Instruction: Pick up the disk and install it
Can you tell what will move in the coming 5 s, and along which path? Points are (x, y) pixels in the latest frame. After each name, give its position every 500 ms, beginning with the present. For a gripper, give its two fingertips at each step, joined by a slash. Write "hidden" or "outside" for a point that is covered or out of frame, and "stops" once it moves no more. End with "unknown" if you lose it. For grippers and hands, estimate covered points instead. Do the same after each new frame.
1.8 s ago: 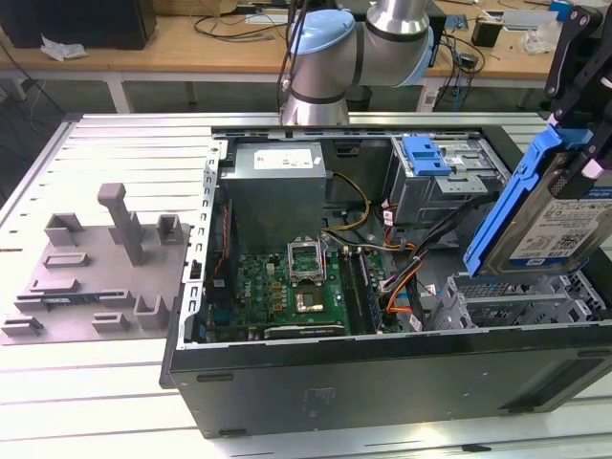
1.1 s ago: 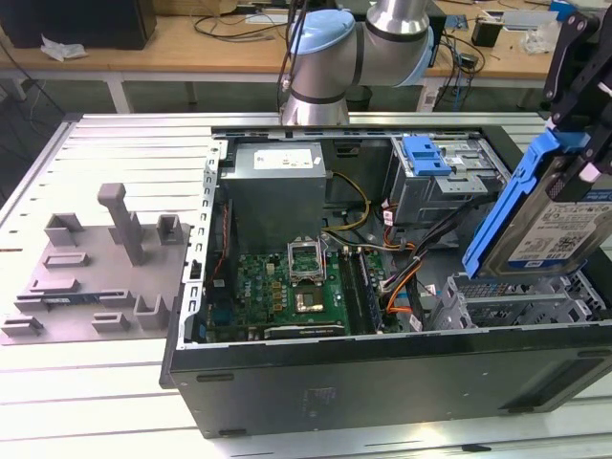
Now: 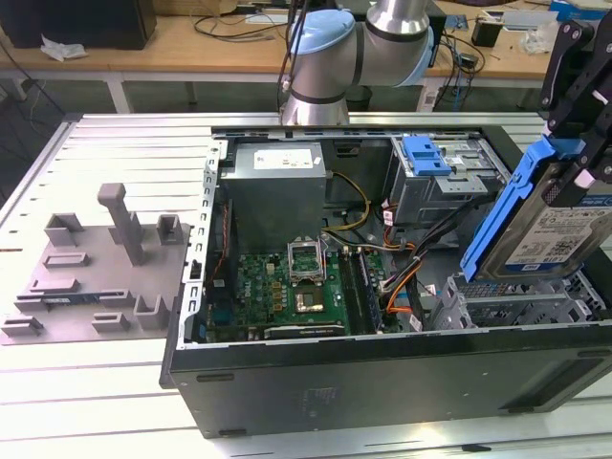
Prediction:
hard disk in blue caddy: (549, 212) (548, 214) (548, 214) (548, 214) (546, 218) (544, 221) (544, 221) (544, 222) (543, 223) stops
gripper: (541, 171)/(558, 196) (539, 173)/(556, 198) (539, 174)/(556, 199) (538, 174)/(556, 199) (537, 176)/(555, 201) (535, 181)/(552, 205) (534, 182)/(551, 207) (535, 183)/(552, 207) (534, 184)/(551, 209) stops

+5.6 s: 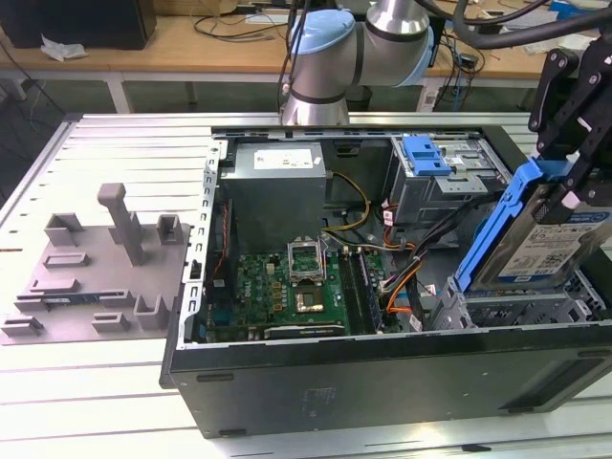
hard disk in blue caddy: (540, 229) (538, 231) (537, 234) (535, 237) (533, 240) (531, 243) (530, 246) (528, 249) (526, 252) (525, 255) (523, 258)
gripper: (531, 190)/(547, 214) (529, 192)/(546, 216) (527, 195)/(543, 220) (525, 199)/(541, 223) (523, 203)/(538, 228) (521, 206)/(536, 231) (519, 209)/(534, 234) (517, 213)/(531, 237) (515, 216)/(529, 241) (513, 220)/(527, 244) (510, 223)/(524, 248)

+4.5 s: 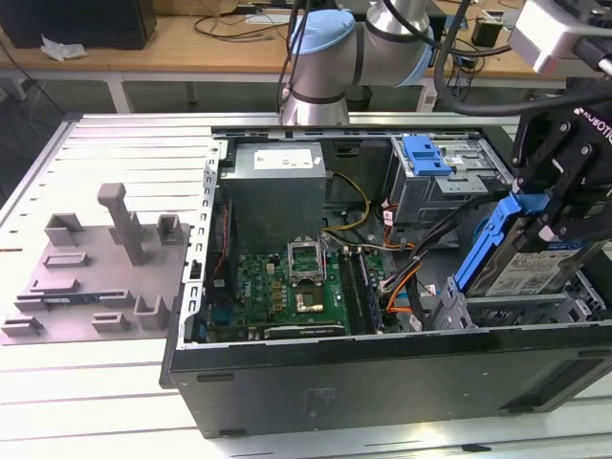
hard disk in blue caddy: (525, 255) (523, 258) (518, 266) (508, 282) (498, 298) (488, 313) stops
gripper: (513, 220)/(527, 244) (510, 223)/(524, 248) (508, 227)/(522, 252) (504, 220)/(527, 261) (504, 220)/(527, 261) (504, 220)/(527, 261) (504, 220)/(527, 261) (499, 213)/(522, 252) (490, 200)/(513, 235) (485, 191)/(506, 222) (491, 191)/(511, 223)

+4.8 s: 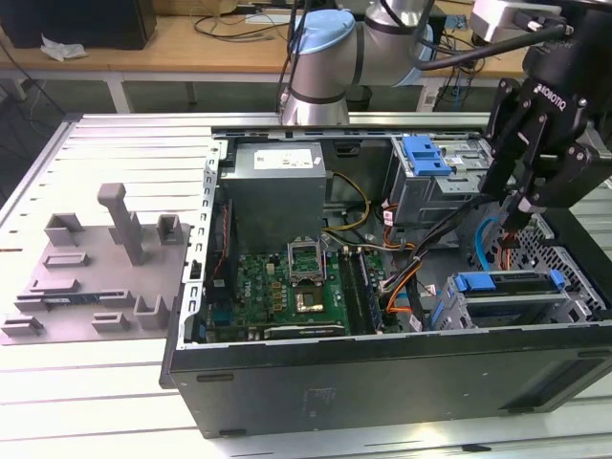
gripper: (488, 191)/(509, 223) (493, 190)/(511, 220) (485, 180)/(503, 207) (484, 168)/(501, 193) (498, 167)/(515, 191) (516, 175)/(538, 196) (524, 179)/(546, 199) (529, 183)/(551, 202) (534, 187)/(554, 206) (533, 190)/(550, 208) (533, 195)/(550, 212)

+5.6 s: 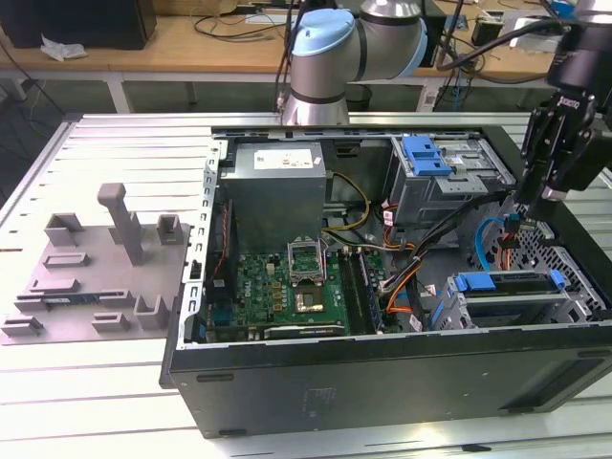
gripper: (525, 201)/(540, 217) (525, 206)/(535, 218) (523, 208)/(533, 219) (521, 210)/(531, 221) stops

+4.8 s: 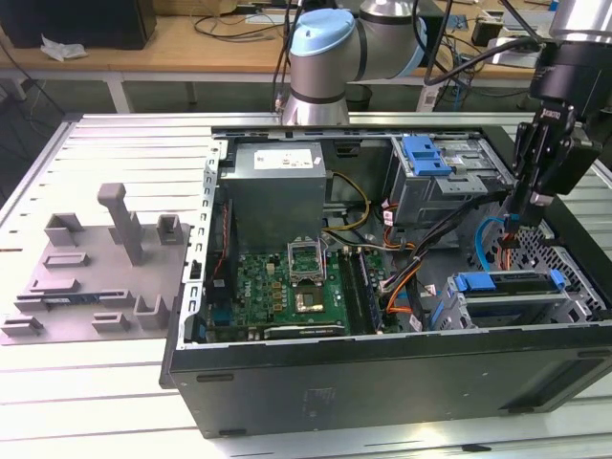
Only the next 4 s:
gripper: (518, 212)/(528, 222) (519, 214)/(527, 223) (522, 218)/(524, 220) (522, 218)/(524, 220) (523, 219)/(525, 221) (526, 217)/(528, 220) (527, 225)/(529, 227) (527, 239)/(529, 242) (528, 244)/(531, 247)

